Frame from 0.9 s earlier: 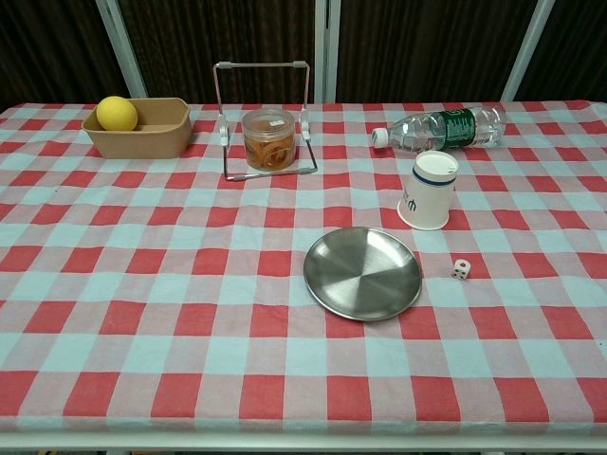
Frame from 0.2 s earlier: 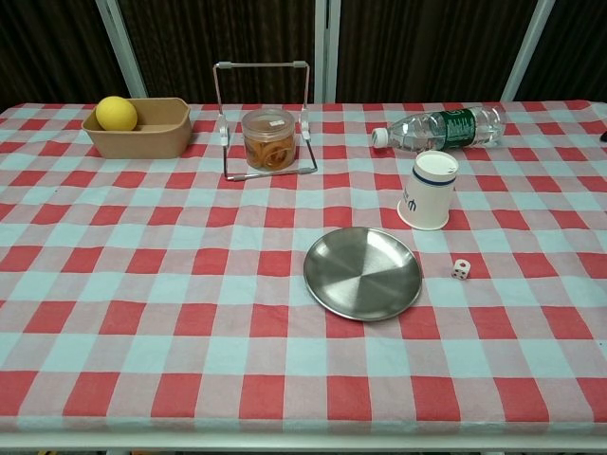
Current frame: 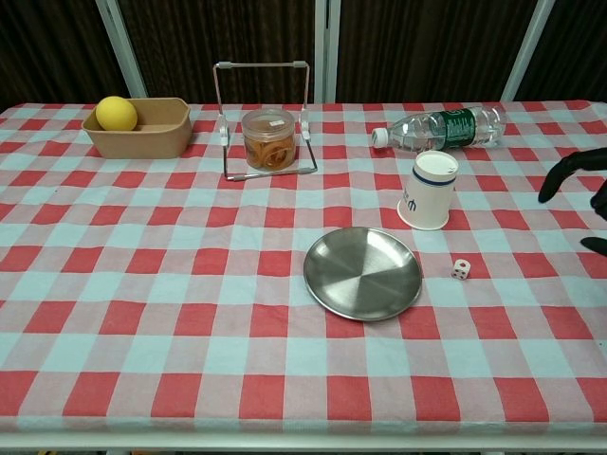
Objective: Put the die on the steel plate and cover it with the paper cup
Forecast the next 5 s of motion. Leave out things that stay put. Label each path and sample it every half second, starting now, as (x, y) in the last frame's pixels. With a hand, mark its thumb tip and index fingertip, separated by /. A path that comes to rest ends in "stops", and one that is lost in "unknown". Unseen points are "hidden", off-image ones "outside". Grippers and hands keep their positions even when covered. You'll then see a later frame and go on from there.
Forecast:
white die: (461, 269) (461, 269) (461, 269) (414, 263) (376, 259) (362, 257) (361, 257) (361, 257) (361, 257) hidden hidden
white paper cup: (428, 191) (428, 191) (428, 191) (428, 191) (428, 191) (428, 191) (428, 190) (422, 189) (395, 194) (375, 233) (366, 253)
silver and black robot hand: (581, 242)/(542, 200) (493, 264)/(470, 244) (469, 276)/(449, 260) (420, 270)/(404, 256) (389, 254)/(362, 220) (417, 213)/(380, 144) (456, 188)/(439, 124) (426, 195)/(408, 151) (405, 202)/(378, 163) (383, 243)/(353, 205) (376, 263)/(343, 226)

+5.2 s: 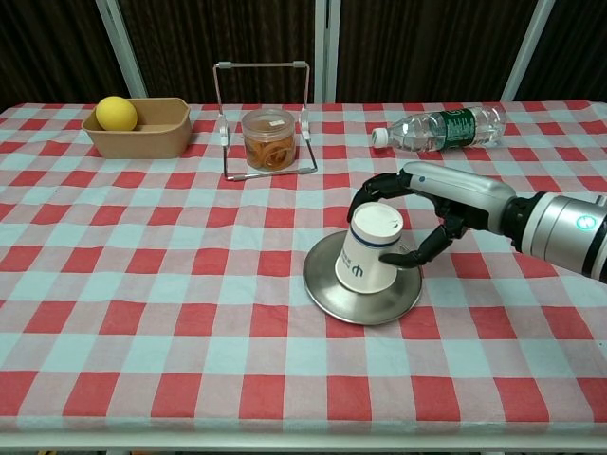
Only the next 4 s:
white paper cup: (370, 249) (364, 250) (356, 271) (359, 256) (355, 266) (366, 237) (406, 167) (429, 182) (428, 190)
round steel plate: (362, 277) (361, 284) stops
silver and black robot hand: (380, 258)/(348, 221) (375, 260)/(342, 224) (368, 282)/(331, 244) (371, 267)/(336, 229) (367, 278)/(331, 240) (376, 249)/(342, 210) (414, 178)/(389, 139) (450, 171)/(429, 127) outside

